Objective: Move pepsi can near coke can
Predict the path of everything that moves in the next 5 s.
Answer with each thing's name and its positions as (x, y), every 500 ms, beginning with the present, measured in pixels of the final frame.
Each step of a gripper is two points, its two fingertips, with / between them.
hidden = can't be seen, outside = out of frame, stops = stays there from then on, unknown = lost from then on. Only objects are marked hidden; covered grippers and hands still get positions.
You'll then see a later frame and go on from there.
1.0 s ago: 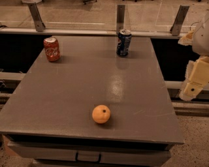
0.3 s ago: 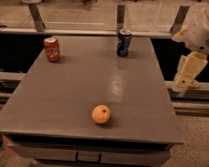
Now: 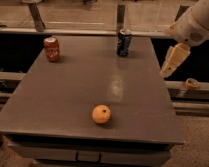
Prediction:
blue pepsi can: (124, 43) (124, 43) (124, 43) (124, 43) (124, 42) (124, 39) (124, 36) (120, 35) (108, 34) (95, 31) (84, 32)
robot gripper: (163, 75)/(165, 32) (147, 61)/(154, 27) (132, 54)/(143, 26) (126, 50)/(133, 32) (120, 47)/(124, 38) (120, 41)/(123, 35) (120, 39)/(124, 32) (116, 38)/(120, 32) (105, 37)/(109, 30) (92, 34)/(96, 27) (81, 36)/(84, 29)

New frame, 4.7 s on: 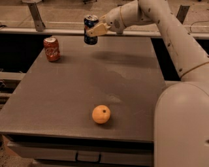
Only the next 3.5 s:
blue pepsi can: (91, 30) (80, 33) (73, 39) (68, 46) (66, 50) stops
robot gripper: (88, 34)/(92, 26) (77, 37)/(81, 30) (70, 43)/(73, 35) (65, 49)/(68, 41) (62, 55)/(67, 41) (62, 58)/(69, 37) (71, 53)/(80, 31) (100, 36)/(115, 16)

